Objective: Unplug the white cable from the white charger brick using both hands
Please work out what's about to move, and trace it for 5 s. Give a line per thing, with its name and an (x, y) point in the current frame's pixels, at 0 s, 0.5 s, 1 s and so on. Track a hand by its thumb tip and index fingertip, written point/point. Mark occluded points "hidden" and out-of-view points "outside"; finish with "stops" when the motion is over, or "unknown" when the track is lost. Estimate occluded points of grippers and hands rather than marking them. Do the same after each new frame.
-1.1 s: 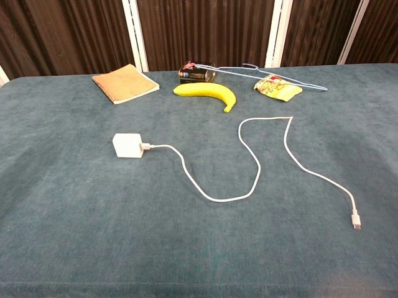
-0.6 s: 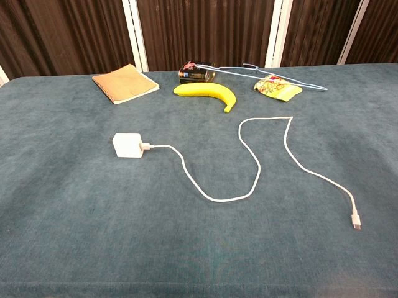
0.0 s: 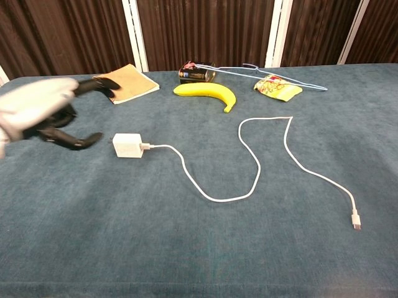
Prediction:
white charger brick: (127, 145) (127, 145) (127, 145) (127, 147) (132, 149) (138, 149) (129, 137) (130, 134) (133, 134) stops
left robot hand: (101, 135)/(119, 88) (126, 149)/(144, 111) (125, 156)/(140, 127) (123, 157)/(134, 135) (127, 159)/(136, 137) (133, 161)/(141, 136) (124, 150)/(133, 123) (125, 148)/(135, 120) (129, 148)/(138, 119) stops
right robot hand: outside outside outside outside outside outside (257, 117)/(259, 89) (186, 125)/(190, 104) (158, 137)/(163, 121) (153, 138)/(159, 126) (153, 137)/(159, 128)

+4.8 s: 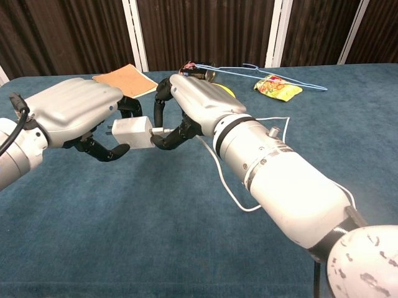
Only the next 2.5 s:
white charger brick: (133, 133) (134, 131) (133, 129) (135, 126) (144, 140) (151, 144)
white USB cable: (261, 160) (262, 160) (262, 164) (278, 162) (293, 158) (301, 158)
left robot hand: (129, 146)/(139, 117) (129, 144)/(139, 116) (129, 143)/(138, 115) (130, 139)/(138, 113) (139, 151)/(147, 128) (142, 154)/(158, 125)
right robot hand: (152, 137)/(159, 128) (153, 136)/(160, 128) (164, 131)/(173, 125) (231, 125)/(239, 120) (271, 133)/(274, 125) (288, 139)/(279, 110)

